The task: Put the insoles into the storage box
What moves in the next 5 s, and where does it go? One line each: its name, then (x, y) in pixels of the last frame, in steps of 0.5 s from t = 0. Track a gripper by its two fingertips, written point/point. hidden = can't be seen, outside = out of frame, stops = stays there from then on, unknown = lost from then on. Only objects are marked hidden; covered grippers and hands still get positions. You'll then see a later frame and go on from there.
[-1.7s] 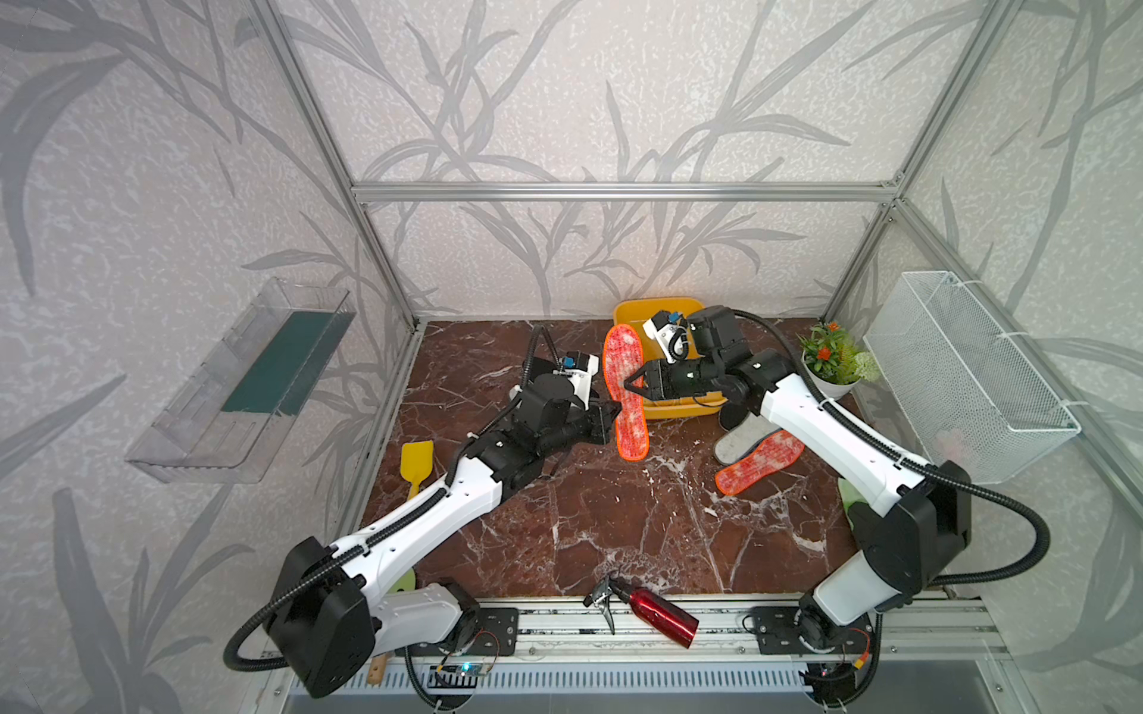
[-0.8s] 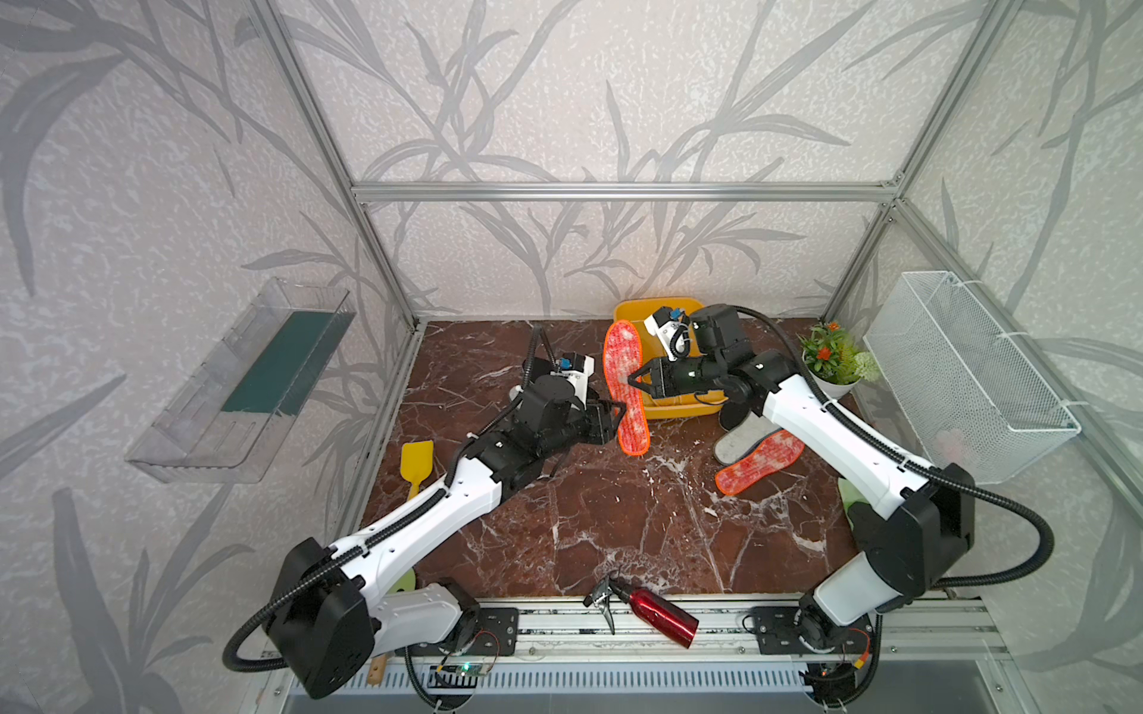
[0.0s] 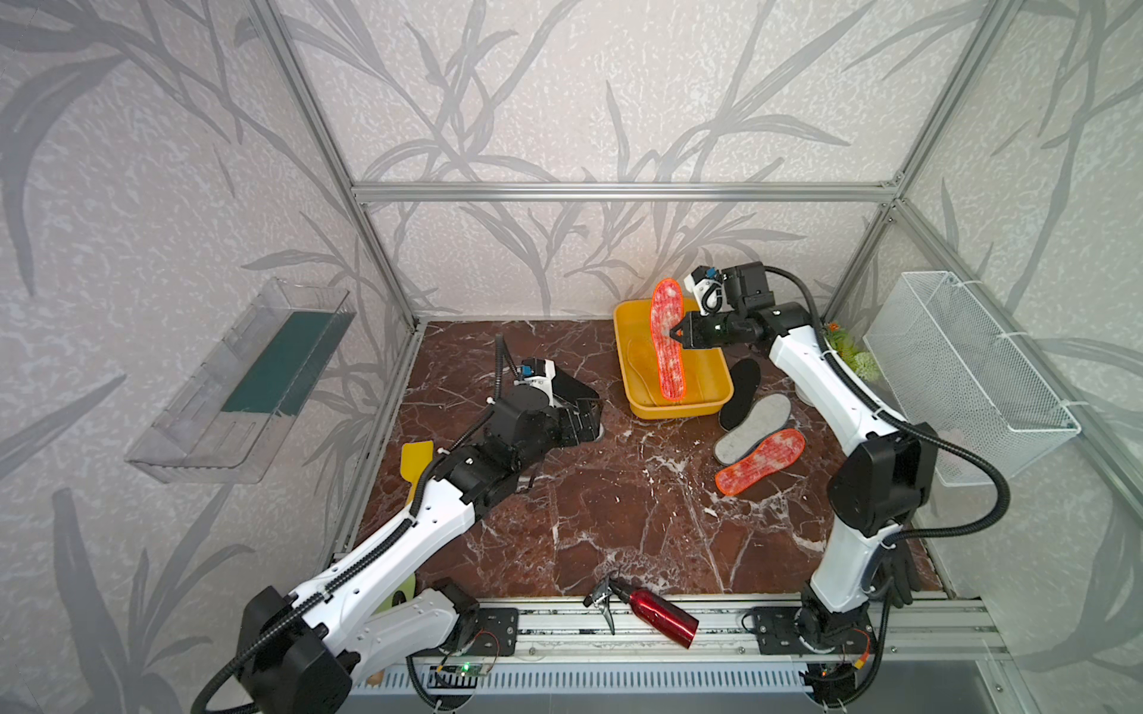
red patterned insole: (668, 339) (664, 338) (661, 338) (656, 347) (653, 361) (649, 363) stops
robot's right gripper: (670, 334)/(671, 334) (652, 351)/(653, 352) (656, 331)/(657, 331) (656, 350)/(657, 350) (654, 356)/(655, 356) (651, 358)/(652, 358) (650, 364)/(651, 364) stops

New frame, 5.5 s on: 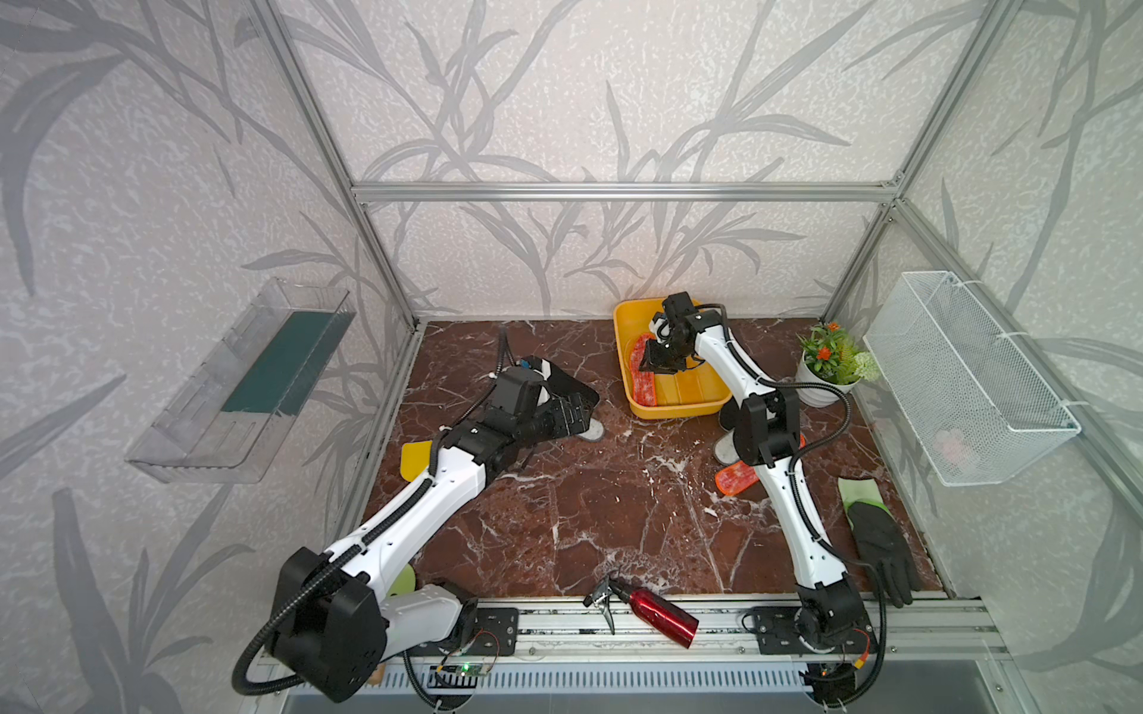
robot's left gripper: (552, 416)/(592, 408) (553, 417)/(592, 408) (575, 422)/(613, 419) (594, 419)/(632, 418) (592, 416)/(630, 415) (591, 417)/(629, 417) stops
robot's right gripper: (640, 368)/(651, 370) (647, 360)/(661, 361) (677, 364)/(694, 365) (741, 461)/(763, 467) (762, 462)/(782, 476) (764, 462)/(783, 476) (770, 460)/(787, 473) (768, 461)/(785, 474) (768, 464)/(782, 476) (773, 465)/(779, 470) (781, 469)/(784, 471)

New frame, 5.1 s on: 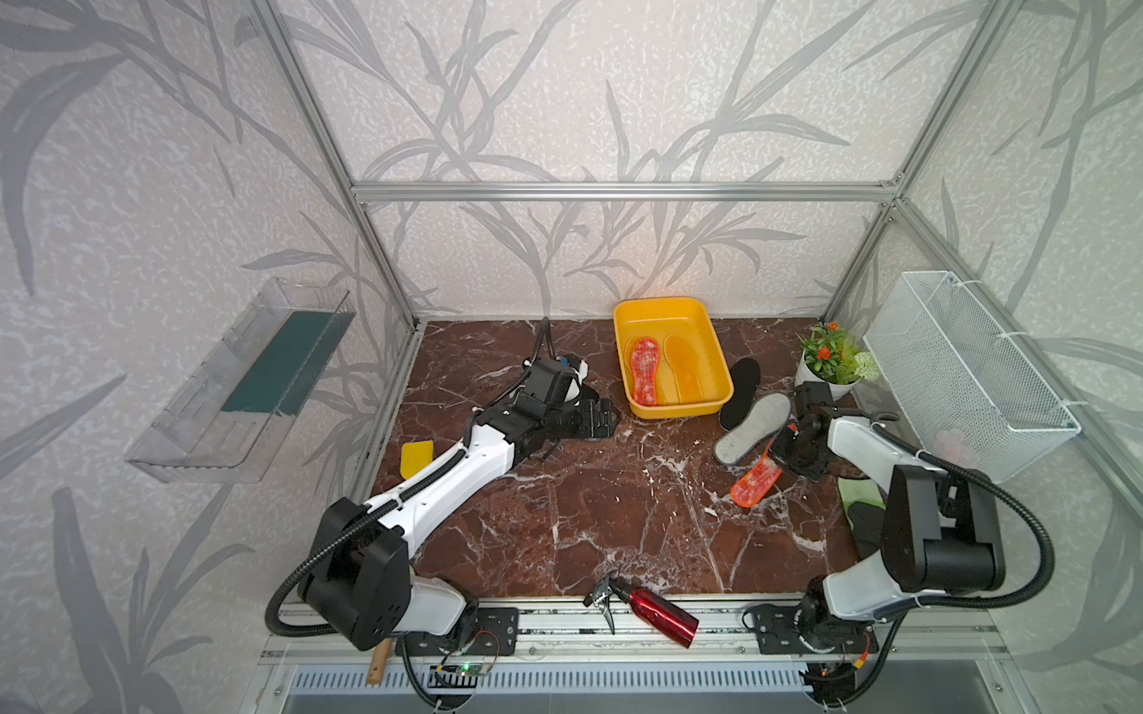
red patterned insole: (768, 468) (770, 455) (753, 418) (724, 352) (698, 334) (681, 357) (683, 360) stops
robot's left gripper: (582, 418)/(621, 417) (581, 419)/(620, 418) (572, 417)/(613, 413) (568, 416)/(609, 412) (560, 415)/(601, 409) (556, 416)/(598, 409) (556, 416)/(598, 409) (555, 417)/(597, 409) (553, 419)/(594, 410) (539, 425)/(579, 409) (529, 432)/(567, 410)
robot's right gripper: (782, 467)/(785, 469) (781, 454)/(783, 455) (758, 424)/(760, 425) (733, 343)/(735, 343) (704, 327)/(706, 326) (687, 350)/(689, 350) (690, 356)/(692, 356) (688, 359)/(694, 358) (685, 357)/(696, 355) (688, 327)/(701, 325) (691, 382)/(704, 380)

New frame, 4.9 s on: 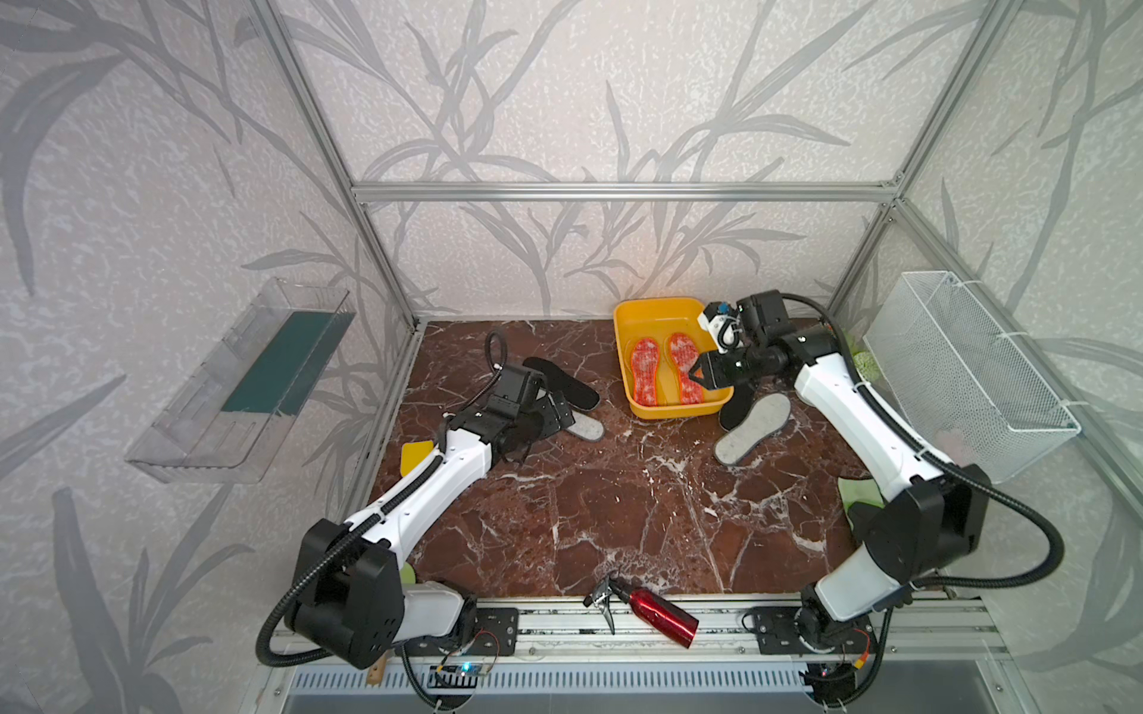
robot's left gripper: (530, 430)/(568, 410) (523, 445)/(557, 418) (528, 430)/(555, 407) (527, 428)/(553, 406) (529, 430)/(551, 411) (529, 429)/(551, 410) (528, 431)/(549, 417) (516, 439)/(534, 426) (521, 433)/(528, 428) stops
robot's right gripper: (689, 375)/(702, 372) (688, 416)/(701, 414) (676, 436)/(688, 433) (677, 439)/(689, 436) (677, 440)/(689, 437) (676, 442)/(687, 439) (675, 439)/(686, 436) stops

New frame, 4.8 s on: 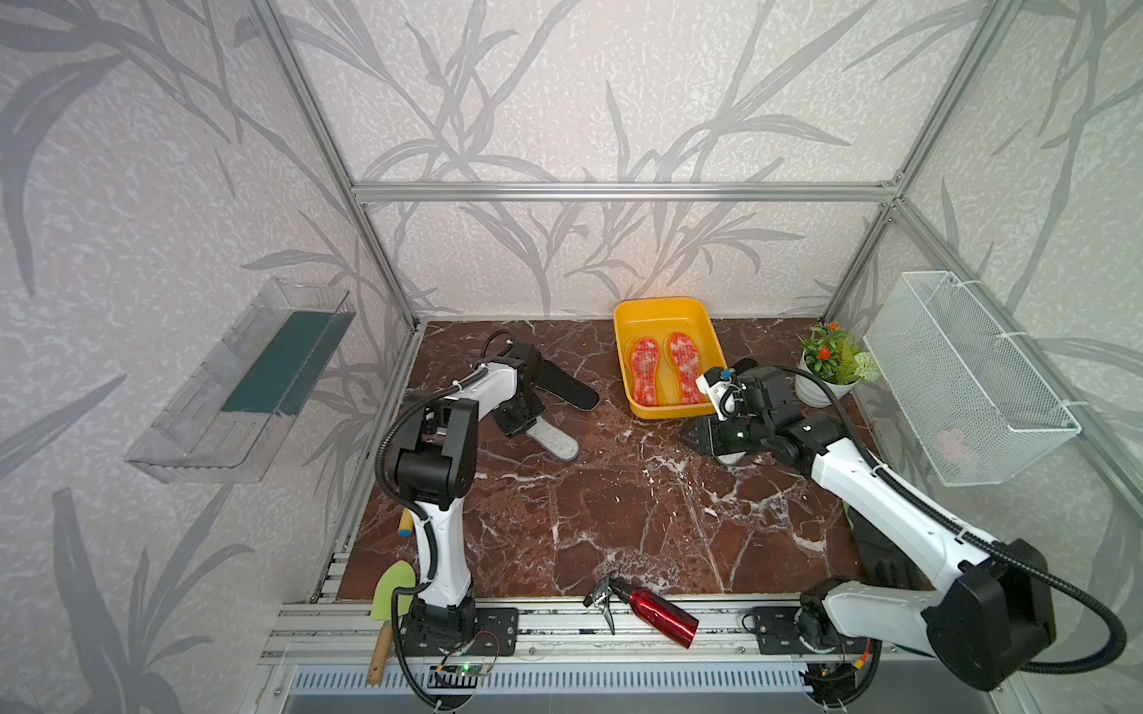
light grey insole: (539, 428) (534, 412) (571, 391) (605, 392) (628, 396) (634, 398) (634, 395) (673, 370) (666, 348) (652, 348) (644, 353)
robot's left gripper: (524, 429)/(524, 429) (517, 406)/(518, 405) (560, 389)/(560, 389) (599, 388)/(600, 388) (618, 392)/(618, 392) (622, 396)/(622, 396) (599, 390)/(628, 395) (547, 384)/(588, 381) (537, 390)/(579, 384) stops
robot's right gripper: (678, 436)/(690, 435) (678, 420)/(690, 418) (660, 407)/(671, 406) (643, 389)/(652, 391) (637, 384)/(646, 386) (638, 383)/(639, 383) (639, 380)/(640, 380) (686, 357)/(687, 357) (682, 315)/(683, 316) (652, 330)/(653, 331) (648, 344)/(649, 345)

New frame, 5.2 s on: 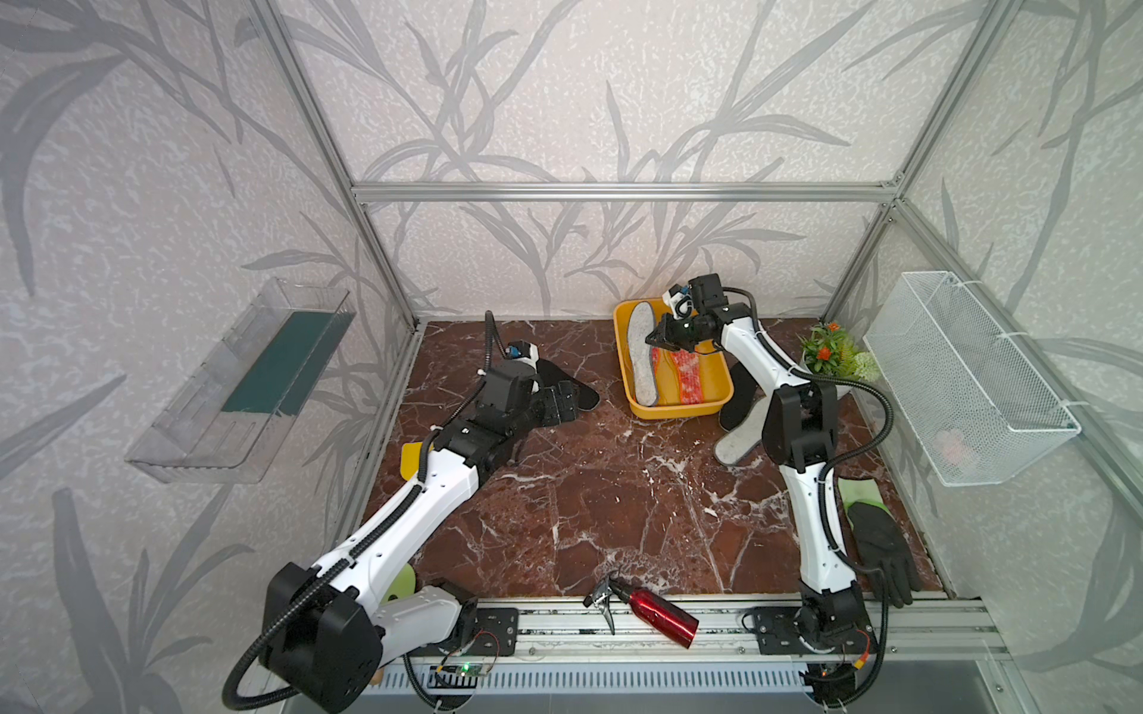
robot's right gripper: (647, 340)/(648, 340) (645, 347)/(646, 348) (647, 346)/(648, 346) (649, 354)/(650, 354) (650, 358)/(651, 358) (650, 359)/(655, 361) (650, 356)/(655, 358) (651, 362)/(656, 364) (650, 365)/(657, 367) (653, 368)/(663, 370) (678, 337)/(692, 338)

